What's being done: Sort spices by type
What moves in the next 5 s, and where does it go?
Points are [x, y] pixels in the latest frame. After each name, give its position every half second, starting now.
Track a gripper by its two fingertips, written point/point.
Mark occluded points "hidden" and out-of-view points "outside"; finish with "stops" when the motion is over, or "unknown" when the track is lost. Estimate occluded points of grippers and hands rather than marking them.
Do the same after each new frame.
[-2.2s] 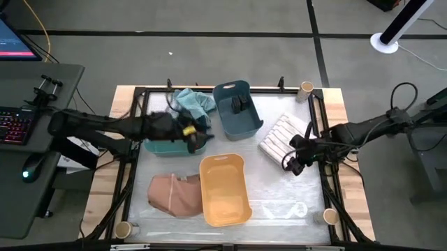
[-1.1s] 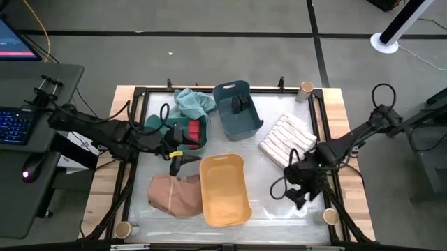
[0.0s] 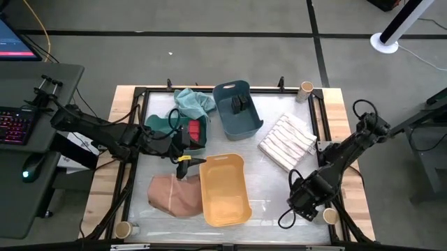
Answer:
brown paper cup: [326, 217] hidden hidden hidden hidden hidden hidden hidden hidden hidden [230, 170]
robot's left gripper: [205, 147]/[206, 160] [205, 147]/[206, 160] [205, 146]/[206, 158] [205, 145]/[207, 158] [205, 145]/[207, 158] [203, 143]/[204, 155] [190, 150]/[192, 162] [187, 163]/[191, 175] [188, 164]/[192, 176] [184, 167]/[186, 178] [147, 212]/[145, 225]
robot's right gripper: [315, 212]/[323, 198] [335, 226]/[338, 208] [331, 227]/[332, 208] [328, 228]/[328, 209] [329, 229]/[329, 214] [310, 219]/[313, 204] [246, 173]/[249, 159] [234, 176]/[238, 163] [230, 177]/[235, 162] [231, 174]/[234, 158] [236, 155]/[241, 137]

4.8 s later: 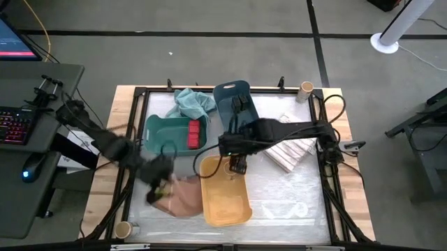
brown paper cup: [126, 229] [126, 229] [126, 229] [126, 229] [126, 229] hidden hidden hidden hidden [153, 212] [153, 214]
robot's left gripper: [174, 183]/[173, 194] [126, 232]/[122, 246] [127, 221]/[123, 235] [123, 221]/[119, 235] [122, 223]/[122, 225] [123, 231]/[123, 231] [146, 218]/[146, 218] [147, 215]/[147, 215] [149, 213]/[146, 224] [155, 202]/[151, 223] [155, 202]/[152, 223]
robot's right gripper: [233, 159]/[238, 141] [235, 154]/[241, 136] [235, 152]/[240, 134] stops

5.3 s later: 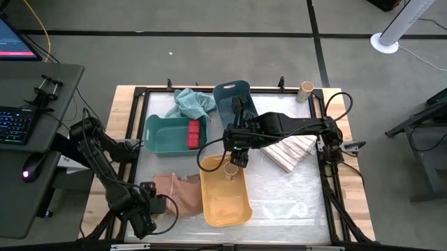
brown paper cup: [154, 214] [172, 198] [190, 182] [209, 166] hidden hidden hidden hidden [216, 172] stops
robot's left gripper: [154, 200]/[152, 220] [155, 206]/[154, 219] [148, 193]/[144, 207] [200, 155]/[200, 168] [210, 165]/[207, 177] [213, 164]/[208, 178] [218, 163]/[213, 178] [197, 161]/[196, 178] [184, 143]/[186, 158] [184, 107]/[192, 120] [179, 84]/[190, 96]
robot's right gripper: [234, 150]/[240, 132] [234, 150]/[240, 132] [237, 148]/[243, 129] [242, 138]/[252, 121] [242, 137]/[252, 121] [242, 138]/[252, 121] [242, 137]/[252, 120] [256, 145]/[265, 129] [292, 109]/[306, 110] [302, 88]/[303, 88] [310, 85]/[310, 85]

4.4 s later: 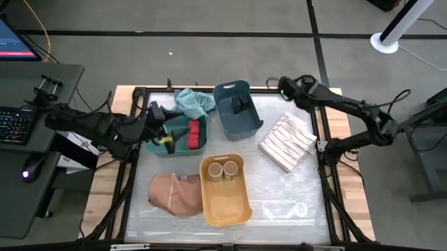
brown paper cup: hidden hidden hidden hidden hidden hidden [257, 156] [261, 189] stops
robot's left gripper: [184, 113]/[191, 127] [180, 86]/[191, 98] [181, 85]/[191, 97] [181, 88]/[190, 101] [184, 93]/[192, 107] [185, 95]/[193, 108] [189, 107]/[195, 114] [190, 109]/[196, 118] [189, 114]/[194, 125] [188, 117]/[193, 129] [187, 117]/[193, 128]
robot's right gripper: [300, 93]/[301, 93] [309, 85]/[309, 85] [306, 89]/[306, 89] [284, 96]/[284, 96] [267, 115]/[267, 115] [266, 131]/[266, 131] [257, 156]/[257, 156] [263, 187]/[263, 187] [261, 186]/[261, 185] [256, 172]/[257, 171] [258, 170]/[259, 166]

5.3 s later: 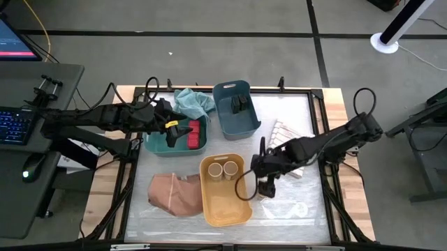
brown paper cup: [263, 191] hidden hidden hidden hidden hidden hidden hidden [231, 185] stops
robot's left gripper: [187, 117]/[193, 128] [187, 117]/[193, 128] [187, 118]/[192, 129] [184, 131]/[185, 143] [180, 135]/[181, 148] [181, 139]/[183, 152] [181, 139]/[183, 152] [180, 139]/[182, 152] [190, 137]/[191, 149] [175, 132]/[175, 133] [176, 136]/[176, 136]
robot's right gripper: [258, 186]/[261, 172] [262, 201]/[262, 182] [262, 202]/[262, 183] [271, 191]/[271, 177] [246, 185]/[244, 170] [240, 192]/[236, 179] [238, 190]/[234, 174] [251, 181]/[247, 164] [256, 146]/[258, 135] [278, 144]/[279, 143] [282, 144]/[282, 144]

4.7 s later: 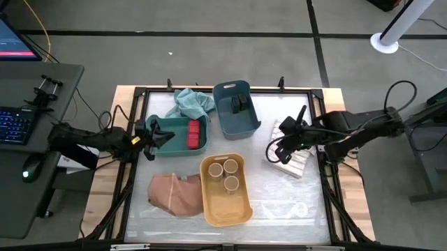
robot's right gripper: [277, 144]/[277, 144] [280, 145]/[280, 145] [276, 126]/[276, 126] [276, 136]/[276, 136] [274, 143]/[274, 143] [274, 147]/[274, 147] [274, 149]/[274, 149] [277, 145]/[277, 145] [282, 139]/[282, 139] [282, 140]/[282, 140] [281, 146]/[281, 146]

